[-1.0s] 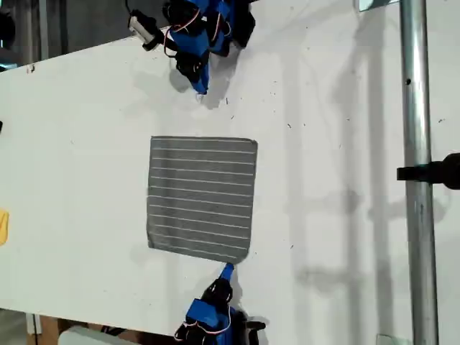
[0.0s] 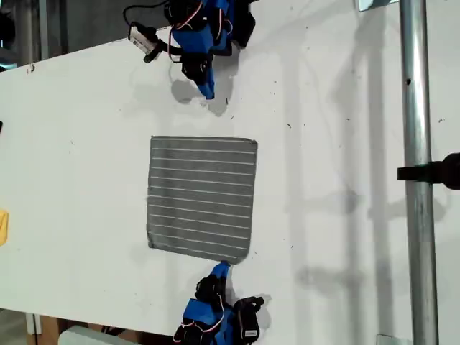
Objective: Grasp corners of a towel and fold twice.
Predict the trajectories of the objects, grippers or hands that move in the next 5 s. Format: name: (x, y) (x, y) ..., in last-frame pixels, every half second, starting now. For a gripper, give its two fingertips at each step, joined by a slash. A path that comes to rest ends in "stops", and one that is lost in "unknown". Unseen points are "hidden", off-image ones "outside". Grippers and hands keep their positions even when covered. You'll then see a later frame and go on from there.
gray striped towel: (201, 197) (201, 197) (201, 197) (201, 197) (200, 197) (198, 196) (198, 196) (201, 196) (206, 195) (202, 194) (183, 193)
robot's left gripper: (226, 263)/(226, 263) (216, 267)/(216, 267) (212, 265)/(212, 265) (215, 259)/(219, 252) (214, 258)/(217, 251) (222, 252)/(227, 239) (237, 256)/(241, 243) (246, 250)/(247, 248) (246, 254)/(247, 253) (204, 249)/(204, 249) (170, 243)/(170, 243)
robot's right gripper: (207, 97)/(207, 97) (201, 115)/(201, 115) (225, 142)/(220, 133) (238, 139)/(220, 120) (238, 146)/(236, 144) (238, 146)/(237, 146) (239, 147)/(239, 147) (240, 148)/(240, 148) (254, 147)/(254, 147) (208, 145)/(208, 144) (179, 141)/(179, 140)

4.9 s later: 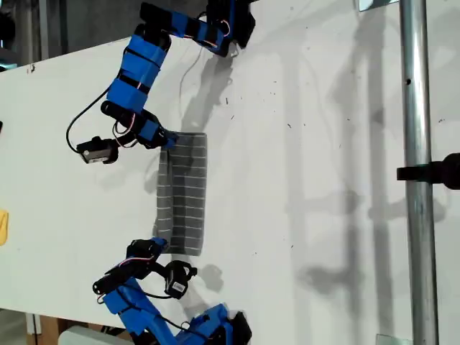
gray striped towel: (182, 193) (187, 192) (183, 192) (181, 192) (183, 193) (184, 193) (184, 190) (185, 185) (185, 180) (196, 138) (196, 152)
robot's left gripper: (165, 244)/(165, 243) (193, 243)/(193, 242) (189, 244)/(189, 243) (190, 245)/(190, 242) (175, 268)/(174, 252) (222, 267)/(222, 267) (238, 266)/(238, 266) stops
robot's right gripper: (171, 142)/(171, 141) (209, 140)/(208, 139) (187, 137)/(187, 136) (187, 134)/(187, 133) (169, 114)/(161, 89) (203, 81)/(209, 48) (197, 87)/(204, 55) (187, 124)/(192, 95) (185, 132)/(185, 131) (175, 128)/(175, 127) (146, 143)/(152, 131)

